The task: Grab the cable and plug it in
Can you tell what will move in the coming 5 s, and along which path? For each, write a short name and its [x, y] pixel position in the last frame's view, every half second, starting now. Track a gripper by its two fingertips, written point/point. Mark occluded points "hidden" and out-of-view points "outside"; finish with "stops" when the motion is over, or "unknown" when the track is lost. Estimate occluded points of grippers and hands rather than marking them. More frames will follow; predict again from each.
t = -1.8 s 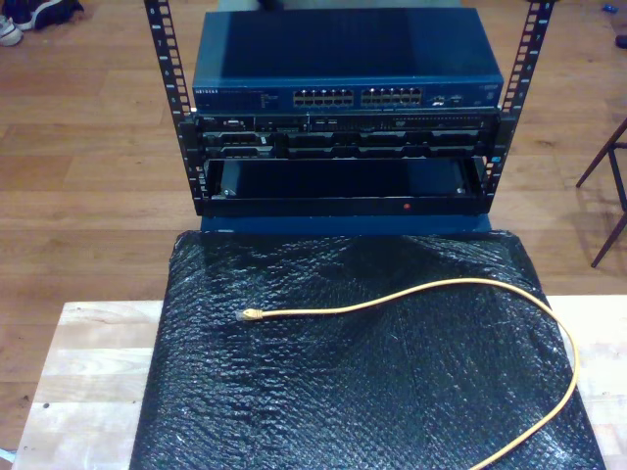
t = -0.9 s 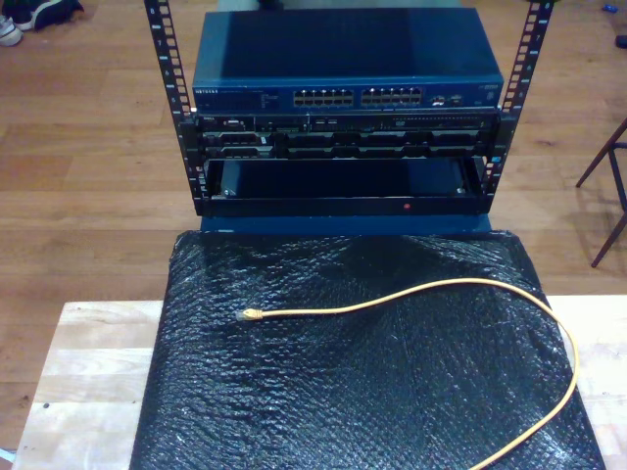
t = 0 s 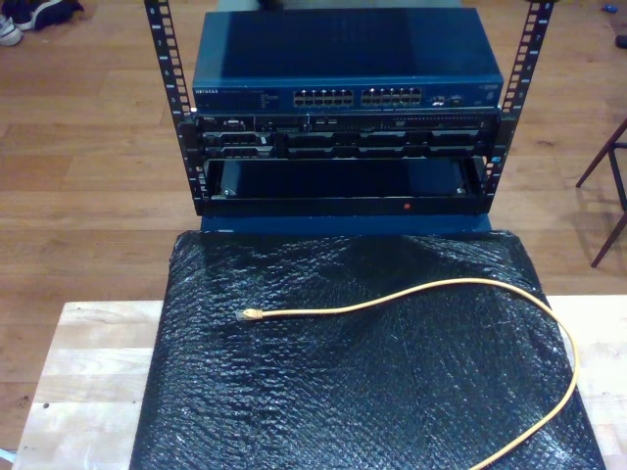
robot's left gripper: outside outside outside outside outside outside outside [22, 463]/outside [31, 452]/outside [48, 442]/outside [56, 438]/outside
robot's right gripper: outside outside outside outside outside outside outside outside [594, 236]/[589, 180] [454, 269]/[449, 216] [353, 300]/[352, 251]

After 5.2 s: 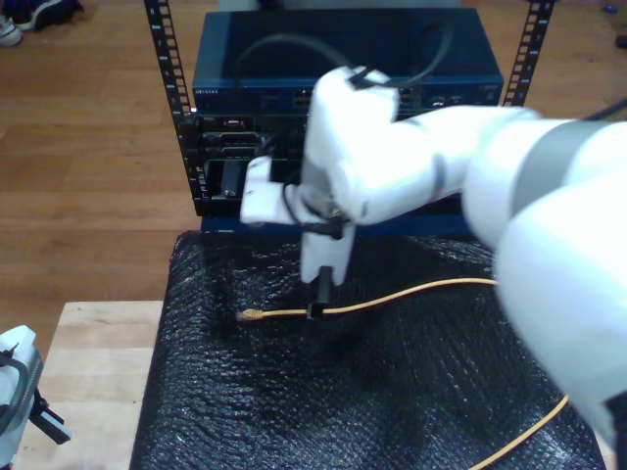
yellow ethernet cable: [457, 339] [457, 339] [457, 339] [457, 339] [457, 339] [456, 338] [455, 337] [457, 333] [471, 328] [498, 330] [523, 340]
robot's left gripper: [58, 440]/outside [60, 445]/outside [60, 444]/outside [59, 443]/outside [60, 444]/outside [59, 444]/outside [59, 444]/outside [60, 445]/outside [80, 420]/outside [161, 349]/[144, 407] [231, 306]/[216, 362]
robot's right gripper: [323, 308]/[325, 259] [278, 317]/[284, 269] [268, 325]/[272, 290] [267, 325]/[270, 297] [272, 317]/[273, 300] [272, 312]/[272, 300] [266, 310]/[267, 303] [265, 293]/[265, 286] [293, 279]/[293, 272] [348, 265]/[348, 258] [404, 278]/[404, 271]

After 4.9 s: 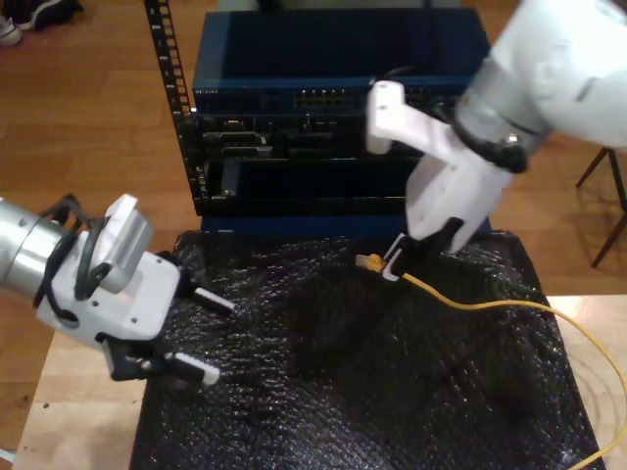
yellow ethernet cable: [523, 340] [522, 341] [504, 338] [492, 336] [489, 337] stops
robot's left gripper: [220, 316]/[205, 372] [275, 262]/[263, 317] [287, 260]/[277, 311] [287, 254]/[280, 300] [291, 262]/[287, 292] [293, 256]/[288, 288] [292, 264]/[288, 293] [292, 270]/[290, 291] [293, 274]/[291, 287] stops
robot's right gripper: [396, 273]/[396, 266] [406, 285]/[406, 277] [365, 281]/[365, 273] [343, 284]/[344, 277] [341, 284]/[341, 277] [337, 284]/[338, 277] [337, 285]/[337, 278] [337, 285]/[338, 278] [332, 285]/[333, 278] stops

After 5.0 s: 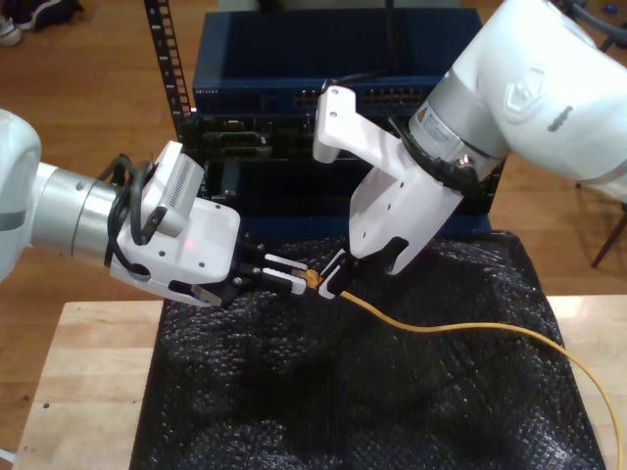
yellow ethernet cable: [487, 341] [488, 341] [490, 344] [484, 342] [477, 344] [472, 345] [468, 342] [464, 343] stops
robot's left gripper: [295, 277]/[294, 284] [296, 270]/[295, 277] [301, 273]/[301, 278] [293, 267]/[292, 271] [291, 260]/[289, 263] [290, 261]/[287, 263] [283, 248]/[278, 250] [278, 252]/[273, 253] [276, 254]/[270, 254] stops
robot's right gripper: [333, 288]/[333, 281] [338, 296]/[340, 262] [358, 287]/[351, 229] [370, 254]/[354, 179] [384, 281]/[356, 197] [333, 291]/[310, 206] [345, 274]/[328, 184] [341, 283]/[323, 192] [321, 306]/[300, 218] [315, 285]/[302, 223] [313, 271]/[304, 225]

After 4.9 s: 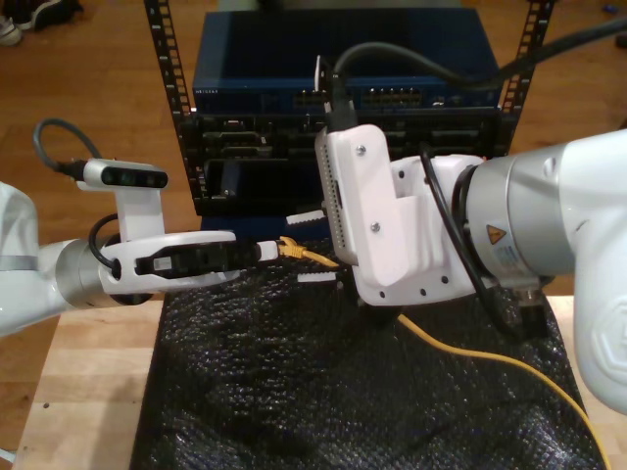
yellow ethernet cable: [460, 343] [460, 340] [458, 340] [455, 341] [452, 340] [451, 339] [450, 333] [447, 328] [445, 322] [443, 317] [473, 286]
robot's left gripper: [274, 254]/[268, 254] [274, 255]/[268, 255] [272, 254]/[266, 254] [270, 248]/[263, 248] [268, 247]/[261, 247] [267, 247]/[260, 247] [266, 247]/[259, 247] [266, 244]/[259, 244] [270, 244]/[249, 245] [279, 243]/[228, 246] [283, 234]/[237, 239]
robot's right gripper: [314, 274]/[304, 223] [312, 269]/[304, 226] [308, 269]/[300, 227] [301, 272]/[293, 227] [299, 267]/[290, 220] [293, 257]/[288, 223] [292, 254]/[287, 225] [290, 247]/[288, 231] [289, 247]/[288, 235] [286, 242]/[285, 229] [347, 171]/[349, 159]

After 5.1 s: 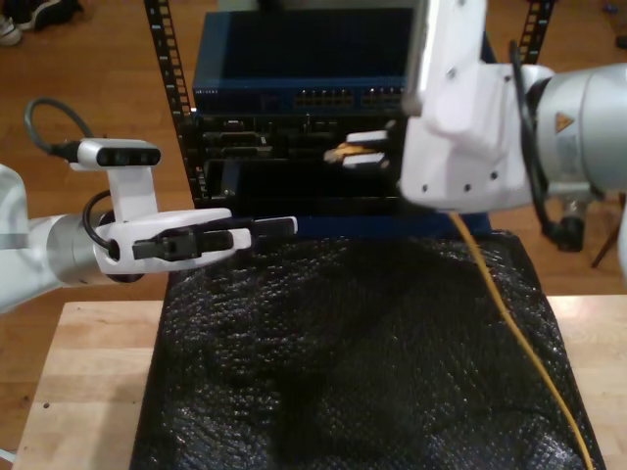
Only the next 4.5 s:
yellow ethernet cable: [480, 278] [528, 285] [537, 299] [538, 308] [544, 319] stops
robot's left gripper: [283, 232]/[241, 240] [277, 251]/[251, 269] [170, 264]/[150, 302] [29, 324]/outside outside outside outside outside outside outside
robot's right gripper: [362, 158]/[364, 146] [427, 179]/[430, 168] [455, 201]/[457, 192] [456, 220]/[458, 211] [456, 239]/[458, 230] [459, 243]/[461, 234] [462, 254]/[464, 246] [462, 269]/[464, 260] stops

